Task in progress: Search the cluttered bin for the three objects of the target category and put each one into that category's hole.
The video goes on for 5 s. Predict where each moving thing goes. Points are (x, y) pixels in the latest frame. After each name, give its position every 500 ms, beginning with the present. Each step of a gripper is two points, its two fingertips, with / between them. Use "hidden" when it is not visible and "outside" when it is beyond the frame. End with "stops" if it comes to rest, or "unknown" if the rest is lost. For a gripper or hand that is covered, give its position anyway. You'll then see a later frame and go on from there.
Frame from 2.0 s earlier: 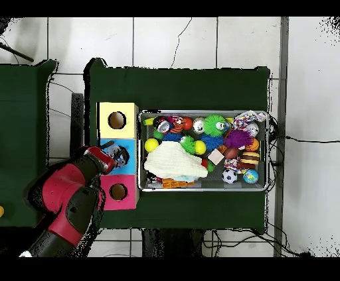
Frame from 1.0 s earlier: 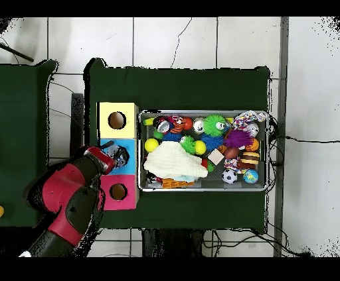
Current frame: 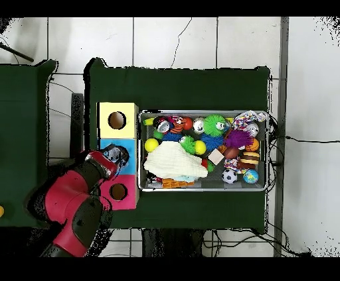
gripper: (117, 147)/(127, 153) (118, 148)/(127, 154) (118, 148)/(127, 154) (118, 148)/(127, 154) (120, 147)/(129, 154) (128, 151)/(137, 158) (132, 158)/(140, 165) (143, 161)/(151, 168) (183, 161)/(193, 168) (209, 165)/(220, 170) (182, 155)/(193, 157)

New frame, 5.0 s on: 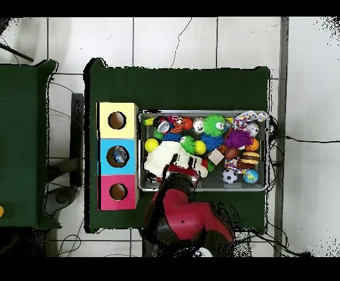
gripper: (182, 155)/(193, 157) (174, 149)/(185, 150) (184, 148)/(195, 148) (186, 143)/(197, 143) (192, 135)/(203, 134) (221, 129)/(232, 130) (233, 131)/(244, 132) (198, 121)/(209, 121) (196, 122)/(206, 121) (215, 126)/(225, 126) (211, 130)/(221, 130)

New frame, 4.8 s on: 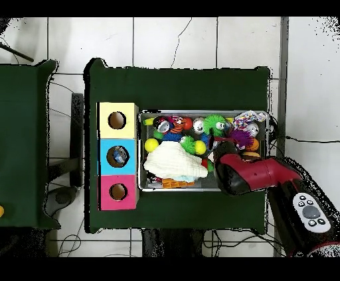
gripper: (215, 128)/(225, 129) (208, 127)/(217, 128) (213, 128)/(222, 129) (213, 129)/(222, 130) (211, 129)/(220, 129) (213, 127)/(223, 128) (215, 128)/(225, 128) (216, 129)/(226, 128) (222, 125)/(232, 125) (229, 122)/(240, 122) (234, 120)/(245, 120)

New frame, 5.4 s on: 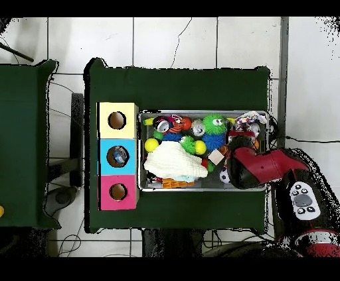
small clear plastic bottle: (230, 127) (229, 127) (228, 126) (228, 126) (228, 126) (227, 132) (223, 142) (211, 145) (203, 147) (198, 150) (192, 152)
gripper: (233, 122)/(244, 122) (231, 122)/(241, 121) (227, 122)/(237, 122) (225, 120)/(232, 120) (227, 120)/(231, 120) (227, 126)/(231, 126) (226, 139)/(231, 139) (211, 140)/(215, 141) (201, 142)/(206, 142) (199, 145)/(203, 146) (195, 147)/(199, 148)

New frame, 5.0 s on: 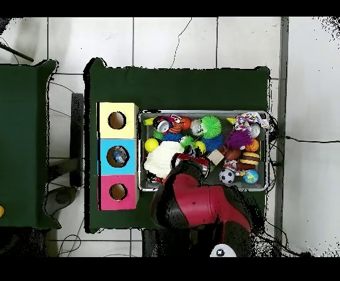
small clear plastic bottle: (192, 152) (186, 158) (185, 163) (184, 167) (177, 171) (166, 172) (159, 172) (157, 173) (154, 169) (144, 159) (135, 151)
large green spiky ball with eyes: (210, 127) (206, 132) (208, 128) (210, 125) stops
gripper: (195, 147)/(199, 148) (186, 153)/(191, 154) (186, 157)/(191, 159) (186, 163)/(191, 164) (181, 166)/(186, 168) (169, 168)/(174, 170) (161, 165)/(165, 167) (160, 170)/(164, 172) (157, 164)/(161, 166) (144, 154)/(148, 155) (139, 147)/(143, 149)

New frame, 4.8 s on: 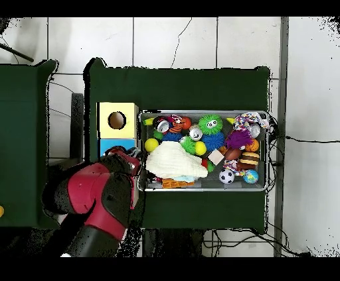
small clear plastic bottle: (137, 153) (134, 147) (134, 141) (130, 138) (124, 137) (122, 131) (119, 124) (116, 125) (114, 130) (117, 135) (121, 139)
gripper: (140, 149)/(144, 151) (138, 143)/(142, 145) (140, 137)/(144, 139) (135, 133)/(139, 135) (129, 133)/(133, 135) (126, 126)/(130, 128) (124, 120)/(128, 122) (121, 122)/(125, 124) (118, 126)/(122, 129) (122, 131)/(125, 133) (127, 135)/(131, 138)

